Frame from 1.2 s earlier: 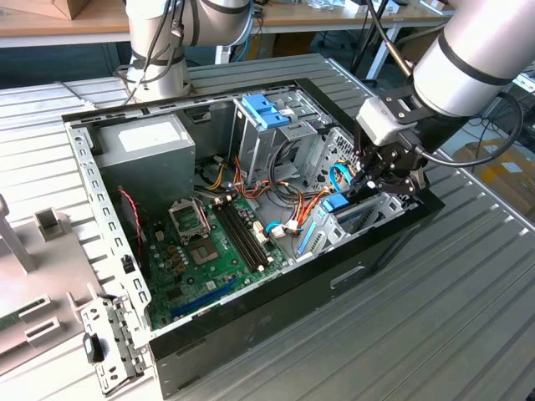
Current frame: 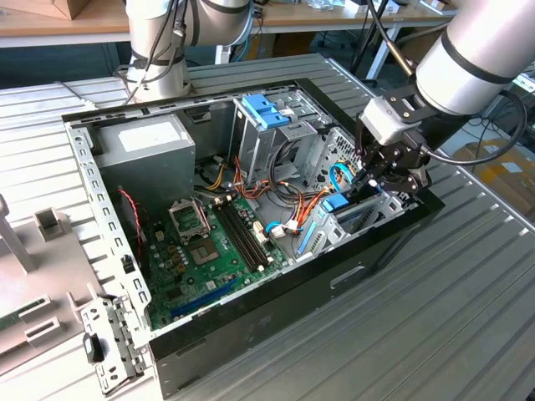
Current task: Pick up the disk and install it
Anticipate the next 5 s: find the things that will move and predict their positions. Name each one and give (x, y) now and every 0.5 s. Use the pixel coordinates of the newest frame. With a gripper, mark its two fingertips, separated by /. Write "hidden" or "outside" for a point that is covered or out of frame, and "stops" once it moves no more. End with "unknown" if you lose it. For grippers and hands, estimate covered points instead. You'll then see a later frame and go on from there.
gripper: (363, 181)/(365, 184) (362, 182)/(364, 186) (362, 183)/(364, 186) (360, 181)/(365, 188) (359, 178)/(367, 188) (362, 170)/(370, 181) (363, 165)/(371, 177) (366, 171)/(367, 172) (366, 173)/(366, 173) (364, 175)/(364, 176) (362, 179)/(362, 180)

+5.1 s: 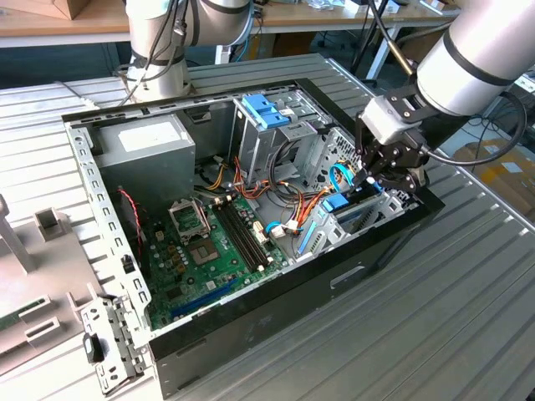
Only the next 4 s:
gripper: (362, 180)/(362, 180) (361, 180)/(361, 181) (361, 181)/(361, 181) (361, 181)/(361, 181) (363, 178)/(363, 179) (367, 175)/(367, 175) (373, 172)/(373, 172) (380, 168)/(380, 168) (384, 164)/(384, 164)

